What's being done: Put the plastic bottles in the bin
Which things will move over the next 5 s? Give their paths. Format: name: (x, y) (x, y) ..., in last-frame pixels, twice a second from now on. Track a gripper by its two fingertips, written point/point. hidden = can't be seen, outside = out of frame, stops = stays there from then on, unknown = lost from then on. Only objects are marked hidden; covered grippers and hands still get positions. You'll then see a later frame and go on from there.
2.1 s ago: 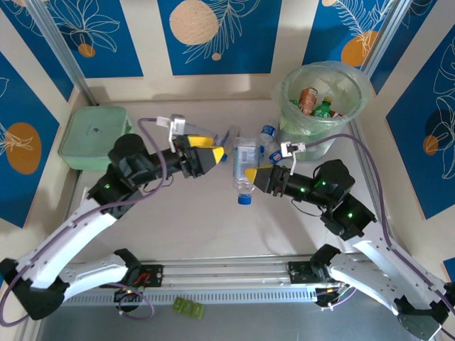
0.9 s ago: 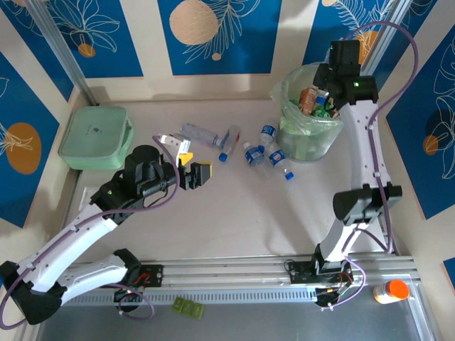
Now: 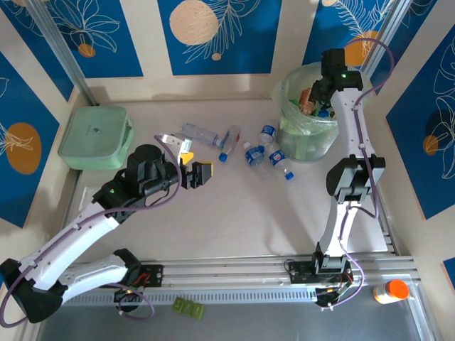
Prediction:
clear white-capped bottle: (202, 136) (202, 136) (202, 136) (202, 136) (202, 136) (202, 136) (202, 136) (197, 140) (193, 138) (201, 137) (214, 145)
robot's left gripper: (193, 154)/(211, 163) (192, 154)/(210, 162) (188, 152)/(208, 160) (179, 147)/(202, 143) (179, 140)/(199, 123) (183, 137)/(198, 120) (185, 142)/(197, 126) (187, 140)/(194, 131) (178, 131)/(184, 122) (194, 134)/(199, 125) (221, 127)/(220, 124)
robot's right gripper: (319, 98)/(337, 101) (318, 88)/(340, 92) (281, 108)/(298, 108) (269, 166)/(282, 164) (270, 181)/(284, 180) (268, 180)/(281, 179) (265, 180)/(278, 180) (266, 180)/(279, 181) (266, 184)/(280, 183) (256, 181)/(270, 179) (239, 173)/(252, 169)

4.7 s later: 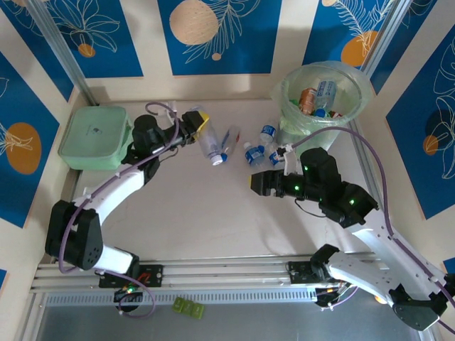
blue-capped bottle with pale label: (324, 97) (324, 97) (324, 97) (324, 97) (324, 97) (324, 97) (324, 97) (324, 97) (322, 98) (315, 99) (313, 100)
clear white-capped bottle: (207, 136) (218, 151) (220, 159) (221, 166) (227, 166) (273, 126) (316, 84) (334, 73) (336, 86) (337, 93) (339, 95)
orange can: (307, 101) (307, 101) (307, 101) (307, 101) (307, 101) (307, 101) (307, 101) (307, 101) (305, 100) (299, 100) (296, 100)
robot's left gripper: (206, 125)/(208, 117) (224, 132)/(222, 131) (229, 145)/(229, 146) (228, 147)/(229, 149) (222, 148)/(227, 152) (193, 141)/(209, 151) (195, 154)/(212, 162) stops
robot's right gripper: (250, 178)/(263, 176) (236, 171)/(248, 165) (221, 168)/(227, 162) (218, 171)/(221, 168) (223, 172)/(226, 169) (260, 141)/(267, 140) (314, 88)/(323, 91) (335, 70)/(344, 72) (340, 88)/(349, 90) (332, 98)/(347, 102) (332, 90)/(350, 95)

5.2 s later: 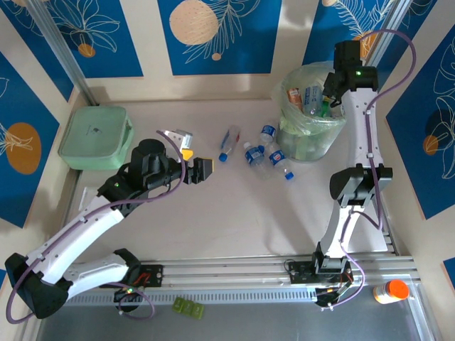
blue-capped bottle with red label: (229, 143) (229, 143) (229, 143) (229, 143) (229, 143) (228, 143) (227, 142) (222, 132) (228, 134) (237, 145) (241, 152)
robot's left gripper: (193, 153)/(212, 161) (193, 153)/(212, 160) (193, 154)/(212, 160) (202, 142)/(226, 145) (213, 137)/(236, 142) (219, 136)/(238, 142) (222, 143)/(233, 147) (216, 136)/(228, 140) (224, 133)/(233, 134) (240, 150)/(243, 151) (247, 155)/(247, 156)
robot's right gripper: (336, 92)/(348, 95) (334, 99)/(344, 102) (294, 111)/(308, 112) (270, 168)/(286, 166) (281, 176)/(299, 173) (282, 178)/(297, 178) (281, 178)/(295, 178) (284, 176)/(299, 177) (272, 169)/(283, 168) (254, 148)/(266, 150) (248, 139)/(255, 138)

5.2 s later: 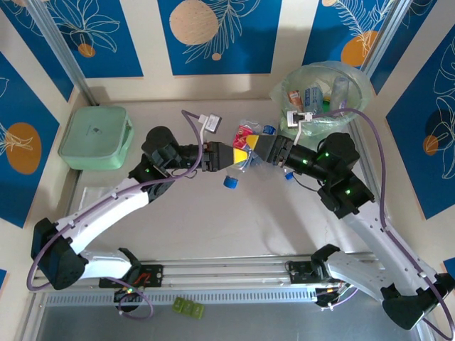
blue-capped bottle with red label: (242, 153) (245, 154) (262, 141) (289, 118) (313, 85) (314, 78) (308, 83) (300, 89) stops
robot's left gripper: (248, 155)/(247, 156) (251, 156)/(249, 156) (250, 160)/(249, 160) (207, 145)/(223, 159) (203, 155)/(222, 168) (205, 156)/(224, 167) (206, 155)/(225, 167) (207, 155)/(225, 167) (206, 155)/(225, 166) (204, 153)/(223, 164) (189, 155)/(212, 158)
robot's right gripper: (248, 136)/(253, 136) (248, 136)/(251, 136) (252, 138)/(256, 139) (293, 104)/(302, 106) (316, 71)/(328, 74) (320, 58)/(331, 61) (312, 71)/(325, 73) (297, 83)/(312, 84) (292, 85)/(311, 87) (293, 80)/(315, 82) (261, 124)/(281, 118)

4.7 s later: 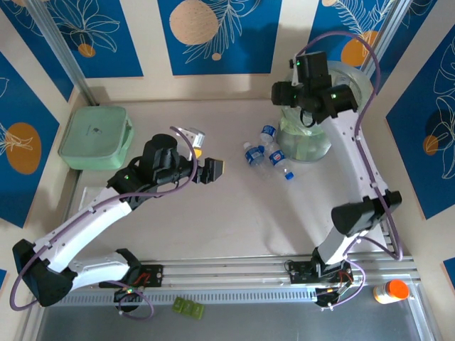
white-capped bottle with blue label: (257, 160) (257, 160) (257, 160) (257, 160) (257, 161) (253, 156) (242, 158) (232, 174) (235, 174) (236, 172) (256, 142)
robot's left gripper: (201, 152)/(222, 162) (179, 156)/(202, 154) (176, 164)/(197, 158) (178, 164)/(198, 159) (178, 164)/(198, 159) (178, 164)/(197, 160) (194, 159)/(210, 161) (226, 162)/(232, 167) (231, 163)/(233, 166) (231, 161)/(233, 164) (209, 149)/(221, 156)
robot's right gripper: (279, 93)/(301, 92) (255, 145)/(274, 138) (248, 171)/(265, 164) (252, 168)/(269, 161) (252, 169)/(267, 163) (253, 168)/(266, 164) (242, 172)/(252, 167) (232, 188)/(238, 182) (229, 190)/(237, 182) (233, 186)/(234, 181) (243, 164)/(250, 160)

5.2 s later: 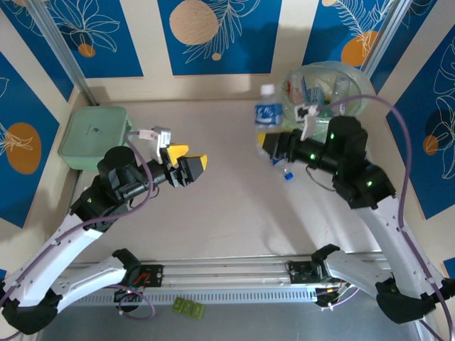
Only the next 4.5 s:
white-capped bottle with blue label: (269, 122) (292, 111) (314, 99) (327, 92) stops
robot's left gripper: (191, 148)/(207, 156) (194, 157)/(214, 167) (196, 159)/(215, 169) (197, 159)/(216, 169) (197, 158)/(216, 168) (196, 158)/(215, 168) (195, 158)/(214, 167) (182, 156)/(205, 162) (183, 172)/(203, 168) (187, 171)/(206, 167)
robot's right gripper: (261, 136)/(271, 133) (318, 88)/(333, 92) (322, 93)/(337, 96) (319, 99)/(340, 102) (329, 92)/(342, 94) (328, 89)/(339, 91) (327, 87)/(340, 90) (269, 131)/(283, 128) (259, 167)/(275, 159) (271, 166)/(287, 158)

